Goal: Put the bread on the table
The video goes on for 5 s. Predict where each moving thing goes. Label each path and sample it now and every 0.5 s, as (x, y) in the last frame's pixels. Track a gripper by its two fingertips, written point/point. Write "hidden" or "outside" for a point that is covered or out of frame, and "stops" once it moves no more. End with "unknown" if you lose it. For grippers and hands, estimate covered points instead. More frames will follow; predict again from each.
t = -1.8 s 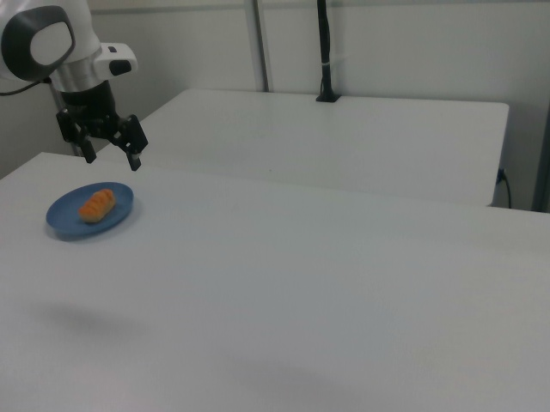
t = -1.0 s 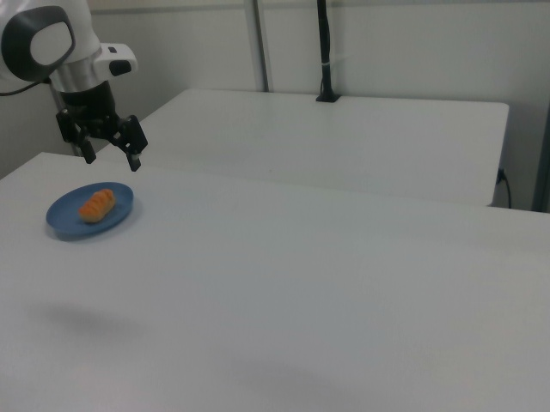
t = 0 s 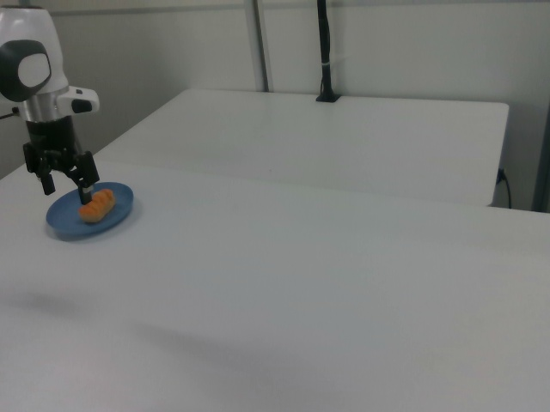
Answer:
bread loaf: (97, 206) (97, 206) (97, 206) (97, 206) (97, 206) (97, 200) (97, 190) (96, 179) (94, 168) (130, 172) (190, 187)
gripper: (89, 203)/(54, 195) (96, 191)/(67, 183) (103, 191)/(78, 183) (105, 193)/(80, 185) (105, 198)/(80, 191) (103, 207)/(95, 205) (104, 200)/(100, 199) (99, 174)/(96, 173) (93, 161)/(90, 160) (125, 170)/(121, 170) (200, 184)/(196, 184)

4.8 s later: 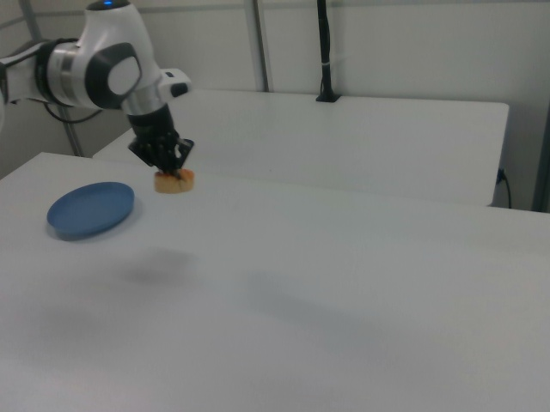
bread loaf: (174, 181) (225, 200) (267, 219) (269, 236) (271, 238) (274, 238) stops
gripper: (178, 182)/(174, 182) (235, 199)/(231, 199) (270, 220)/(267, 219) (272, 236)/(268, 236) (279, 239)/(261, 237) (285, 234)/(252, 231) (276, 224)/(242, 217) (237, 209)/(210, 192) (162, 181)/(138, 161) (112, 174)/(83, 159) (143, 179)/(107, 169)

